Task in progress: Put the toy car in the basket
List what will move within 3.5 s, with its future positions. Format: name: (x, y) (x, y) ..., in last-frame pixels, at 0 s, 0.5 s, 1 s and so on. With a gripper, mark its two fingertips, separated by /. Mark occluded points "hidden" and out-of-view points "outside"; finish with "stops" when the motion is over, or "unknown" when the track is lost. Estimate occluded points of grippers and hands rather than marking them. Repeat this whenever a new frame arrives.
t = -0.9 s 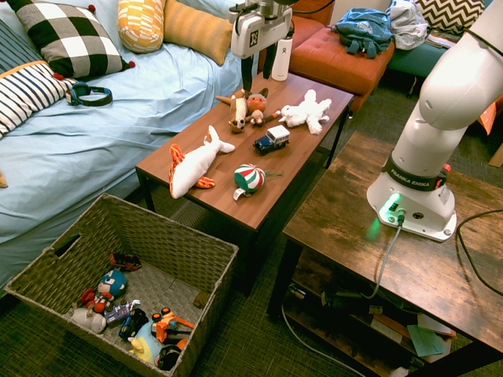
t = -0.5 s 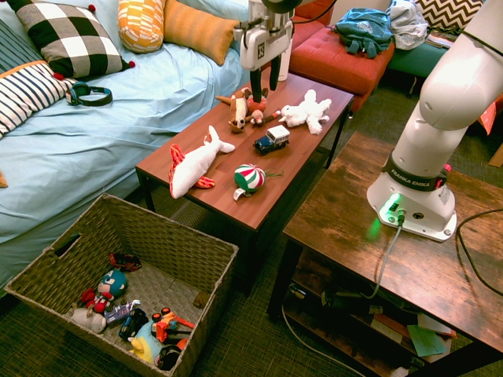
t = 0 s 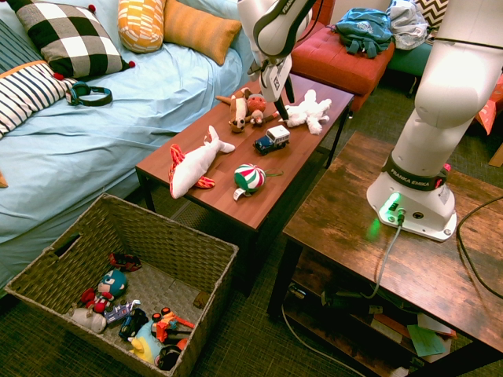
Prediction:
blue and white toy car: (272, 140) (272, 140) (273, 139) (273, 139) (264, 142) (253, 146) (218, 186) (186, 225)
gripper: (351, 244)/(345, 258) (346, 251)/(344, 265) (341, 265)/(340, 279) (338, 265)/(338, 280) (340, 267)/(339, 278) (332, 264)/(333, 275) (294, 323)/(295, 340) (260, 338)/(260, 355)

